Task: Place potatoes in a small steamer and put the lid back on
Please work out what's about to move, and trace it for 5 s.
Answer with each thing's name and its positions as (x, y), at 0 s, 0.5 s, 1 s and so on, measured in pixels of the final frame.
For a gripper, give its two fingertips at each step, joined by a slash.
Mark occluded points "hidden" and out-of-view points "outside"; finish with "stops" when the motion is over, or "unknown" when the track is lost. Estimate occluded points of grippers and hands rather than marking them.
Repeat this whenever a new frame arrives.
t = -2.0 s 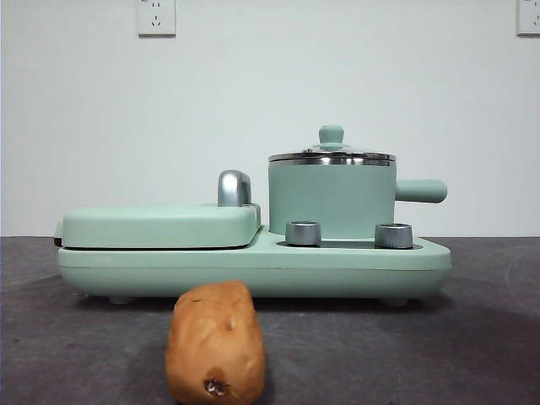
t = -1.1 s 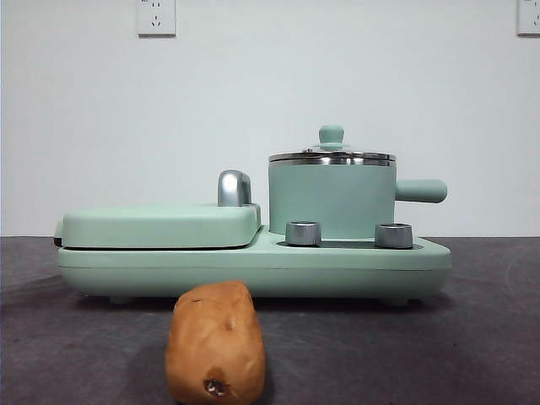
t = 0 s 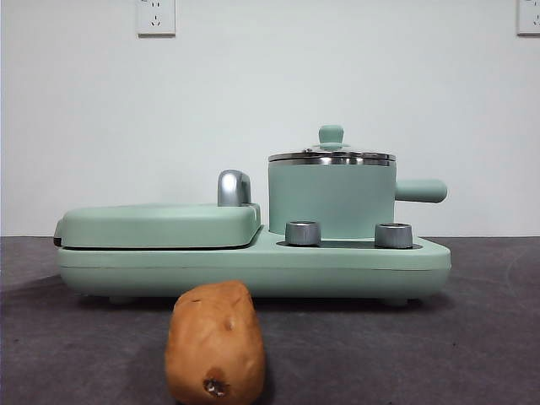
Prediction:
glass lid with green knob: (332, 149) (332, 149) (332, 149) (332, 149) (332, 149) (332, 149) (332, 149) (332, 149) (314, 90) (254, 20) hidden
left gripper: outside outside (220, 19)/(272, 1) (290, 64)/(344, 36) (315, 130)/(370, 115) (304, 145)/(357, 133) (311, 146)/(346, 142) (318, 143)/(346, 141) (301, 74)/(327, 70) (239, 0)/(266, 0) outside

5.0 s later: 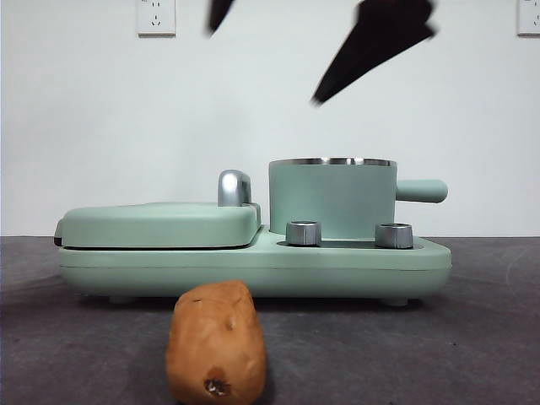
orange-brown potato: (215, 343) (215, 343) (215, 343) (218, 344) (215, 305) (251, 127) (331, 135) hidden hidden hidden hidden
glass lid with green knob: hidden hidden hidden hidden hidden hidden hidden hidden hidden (196, 67) (267, 115)
left gripper: outside outside outside outside outside outside outside outside outside (180, 46)/(211, 39) (252, 100)/(280, 96)
right gripper: (210, 33)/(315, 103) (164, 216)/(289, 236) (148, 309)/(284, 306) (163, 346)/(261, 341) (169, 299)/(251, 290) (224, 122)/(276, 125) (313, 129)/(352, 131) (325, 170)/(355, 172) (314, 172)/(359, 175) (341, 75)/(392, 88) (471, 3)/(513, 13)

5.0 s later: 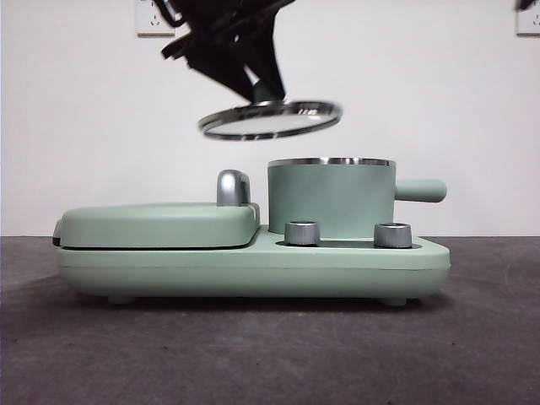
glass lid with green knob: (270, 117) (319, 128) (330, 135) (335, 147) (334, 147) stops
left gripper: (256, 103)/(283, 99) (304, 114)/(331, 110) (317, 125)/(343, 122) (323, 140)/(349, 138) (321, 141)/(347, 139) (316, 141)/(346, 139) (306, 131)/(355, 127) outside outside outside outside

